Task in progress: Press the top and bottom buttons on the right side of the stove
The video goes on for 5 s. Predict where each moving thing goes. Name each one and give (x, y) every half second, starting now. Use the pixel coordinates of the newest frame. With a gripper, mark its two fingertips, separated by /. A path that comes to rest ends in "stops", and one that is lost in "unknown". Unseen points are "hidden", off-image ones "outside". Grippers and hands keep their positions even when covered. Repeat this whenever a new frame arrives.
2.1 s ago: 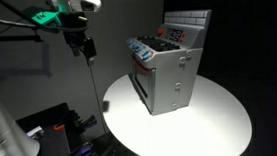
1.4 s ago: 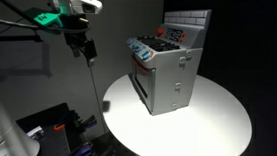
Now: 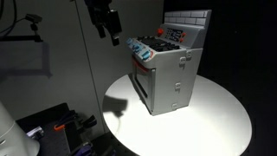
black robot gripper: (103, 37)/(116, 45) (124, 29)/(138, 35) (132, 28)/(147, 33) (135, 28)/(150, 32) (141, 27)/(156, 32) (153, 27)/(168, 31) (163, 28)/(178, 33) (169, 30)/(182, 35) (171, 31)/(183, 36) (172, 31)/(185, 37) (175, 32)/(187, 37)

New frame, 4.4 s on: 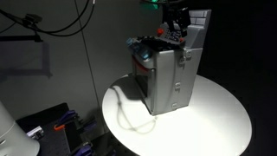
black robot gripper: (172, 31)/(184, 37) (175, 32)/(187, 37) (177, 32)/(189, 37) (180, 33)/(191, 37) (180, 34)/(192, 39) (181, 35)/(192, 39) (182, 35)/(193, 39) (182, 35)/(194, 40) (183, 35)/(194, 41) stops

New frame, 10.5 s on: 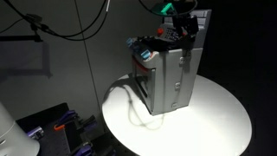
black robot gripper: (180, 36)/(193, 42) (180, 36)/(192, 42) (180, 37)/(191, 42) (179, 38)/(190, 43) (179, 40)/(190, 45) (179, 41)/(190, 45) (179, 41)/(190, 46) (179, 41)/(190, 46) (179, 41)/(190, 47) stops

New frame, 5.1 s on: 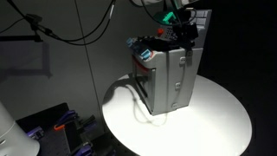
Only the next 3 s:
black robot gripper: (181, 42)/(192, 47) (181, 41)/(192, 46) (177, 39)/(188, 44) (168, 35)/(179, 41) (156, 32)/(168, 38) (145, 28)/(157, 33) (139, 17)/(151, 20)

